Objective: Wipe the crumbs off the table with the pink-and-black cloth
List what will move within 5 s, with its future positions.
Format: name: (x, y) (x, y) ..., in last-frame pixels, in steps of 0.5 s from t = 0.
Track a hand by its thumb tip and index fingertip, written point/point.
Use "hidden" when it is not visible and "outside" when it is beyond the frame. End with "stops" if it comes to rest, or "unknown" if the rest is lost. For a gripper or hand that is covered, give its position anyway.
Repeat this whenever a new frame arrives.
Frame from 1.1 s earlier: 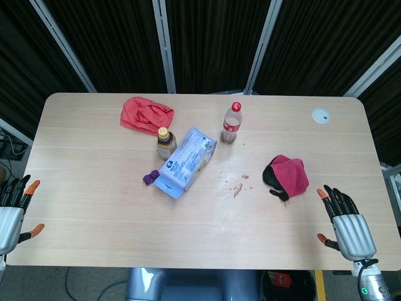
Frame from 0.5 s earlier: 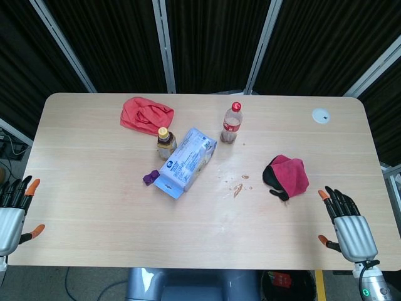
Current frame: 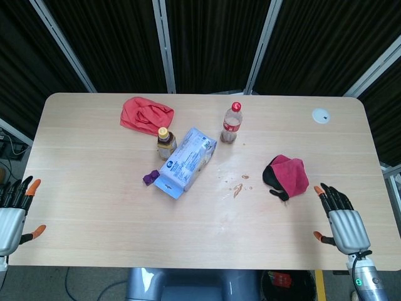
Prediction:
pink-and-black cloth: (286, 177) (286, 177) (286, 177) (285, 177) (283, 176) (272, 179) (249, 184) (242, 187) (260, 178) (270, 172) (243, 178)
right robot hand: (315, 232)/(315, 187) (298, 214)/(298, 171) (291, 198)/(290, 159) (290, 195)/(288, 160) (287, 185)/(286, 166) (277, 184)/(277, 171) (254, 188)/(253, 175) (245, 194)/(244, 180) (266, 183)/(265, 170) (275, 177)/(276, 163) (247, 183)/(246, 170)

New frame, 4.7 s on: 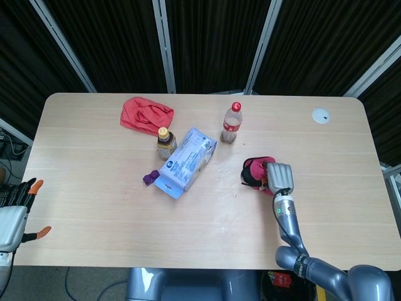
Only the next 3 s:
pink-and-black cloth: (260, 174) (232, 180) (236, 177) (257, 172) (279, 170) (289, 179) (291, 182)
right robot hand: (264, 179)/(264, 166) (236, 186)/(234, 172) (242, 182)/(241, 168) (264, 176)/(264, 163) (287, 172)/(288, 158) (296, 184)/(299, 153) (309, 203)/(312, 161)

